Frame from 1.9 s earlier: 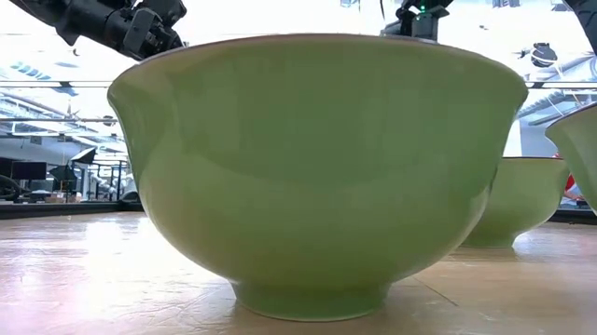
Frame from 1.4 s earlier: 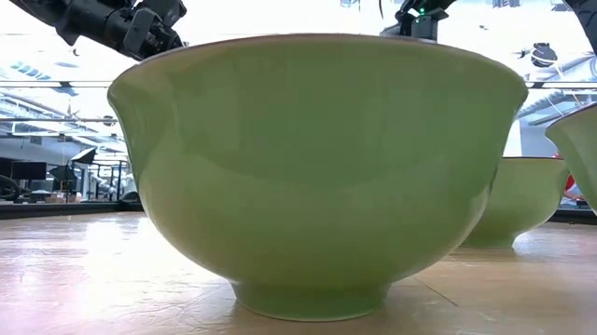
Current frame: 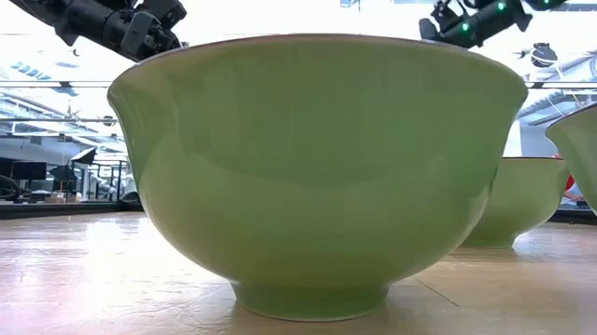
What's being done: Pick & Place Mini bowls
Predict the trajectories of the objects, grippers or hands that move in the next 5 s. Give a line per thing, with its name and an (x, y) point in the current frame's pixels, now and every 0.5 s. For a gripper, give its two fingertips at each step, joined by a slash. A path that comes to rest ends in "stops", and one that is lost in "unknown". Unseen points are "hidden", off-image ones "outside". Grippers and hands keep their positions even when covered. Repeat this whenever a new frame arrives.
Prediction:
robot's left gripper: (218, 80)/(216, 79) (218, 80)/(216, 79) (218, 80)/(216, 79) (218, 80)/(217, 79) (218, 80)/(216, 79) (218, 80)/(216, 79) (218, 80)/(216, 79) (218, 80)/(216, 79) (219, 78)/(218, 77) (221, 73)/(220, 71) (225, 61)/(225, 59)
robot's right gripper: (405, 65)/(407, 66) (408, 97)/(408, 97) (402, 83)/(402, 83) (381, 72)/(381, 72) (362, 103)/(362, 103) (368, 67)/(368, 67) (373, 11)/(373, 11) outside outside outside outside

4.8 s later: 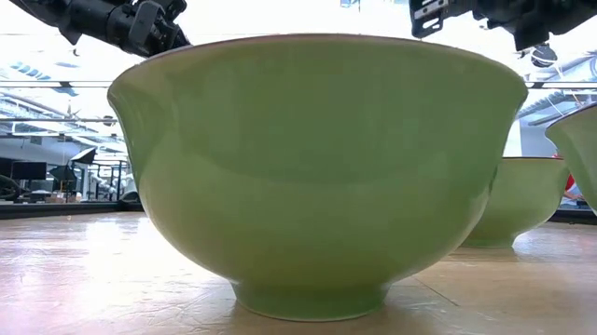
green ceramic mini bowl: (491, 198) (491, 198) (491, 198) (491, 198) (491, 198) (491, 198) (491, 198) (491, 198) (491, 198) (491, 198) (518, 200)
robot's left gripper: (222, 69)/(222, 68) (227, 50)/(226, 47) (223, 19)/(220, 16) outside outside outside (215, 1)/outside (223, 20)/(219, 19) (227, 29)/(224, 29) stops
robot's right gripper: outside outside outside outside outside (413, 36)/(404, 49) (467, 69)/(457, 93) (501, 156)/(504, 166) (492, 188)/(496, 196) (497, 193)/(497, 199) (491, 194)/(491, 194)

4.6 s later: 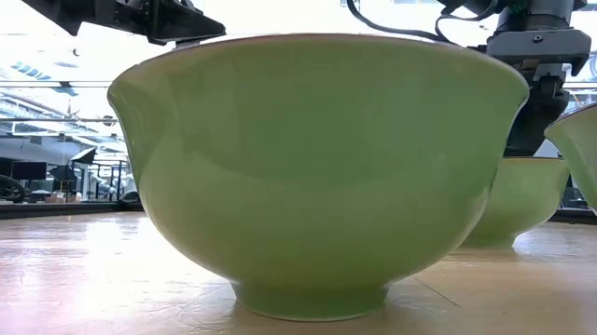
green ceramic mini bowl: (491, 198) (524, 200) (494, 189) (459, 131) (424, 74) (396, 28) hidden hidden hidden hidden hidden
robot's right gripper: (497, 194)/(496, 198) (489, 194)/(489, 194) (464, 165)/(464, 165) (447, 98)/(447, 98) (432, 74)/(432, 74) (385, 22)/(385, 22) outside (365, 56)/(365, 56) (380, 79)/(380, 79) (379, 78)/(379, 78) (384, 96)/(384, 96)

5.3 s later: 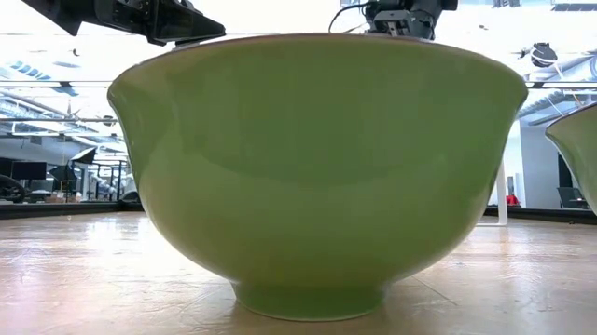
robot's left gripper: (227, 30)/(224, 29) (227, 30)/(224, 29) (227, 30)/(224, 29) (227, 30)/(224, 29) (227, 32)/(224, 30) (227, 31)/(224, 30) (227, 31)/(224, 30) (227, 31)/(224, 30) (227, 31)/(224, 30) (227, 31)/(224, 30) (234, 13)/(232, 11)
robot's right gripper: (385, 97)/(385, 98) (384, 97)/(385, 98) (379, 95)/(381, 98) (376, 92)/(382, 100) (379, 64)/(383, 74) outside/(368, 11) outside outside outside outside/(504, 55) outside/(538, 74)

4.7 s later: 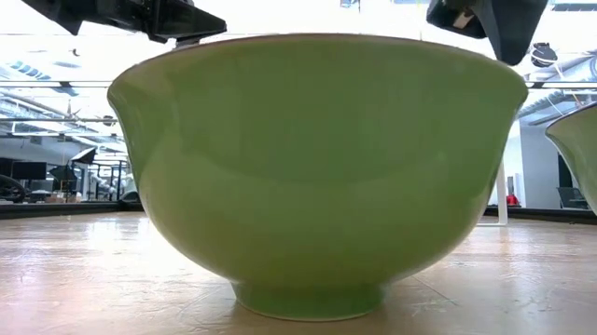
green ceramic mini bowl: (588, 160) (588, 160) (587, 165) (586, 172) (584, 181) (581, 185) (578, 189) stops
robot's left gripper: (228, 26)/(225, 25) (237, 15)/(235, 14) stops
robot's right gripper: (583, 15)/(509, 71) outside/(582, 108) outside outside outside (580, 194)/(557, 197) outside/(591, 147) outside outside outside/(591, 194) outside/(579, 193)

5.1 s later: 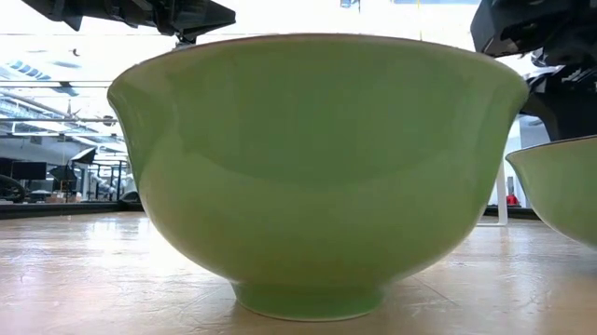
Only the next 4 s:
robot's right gripper: outside/(577, 192) outside/(579, 211) outside/(585, 216) outside/(583, 216) outside/(590, 215) outside/(594, 213) outside outside outside

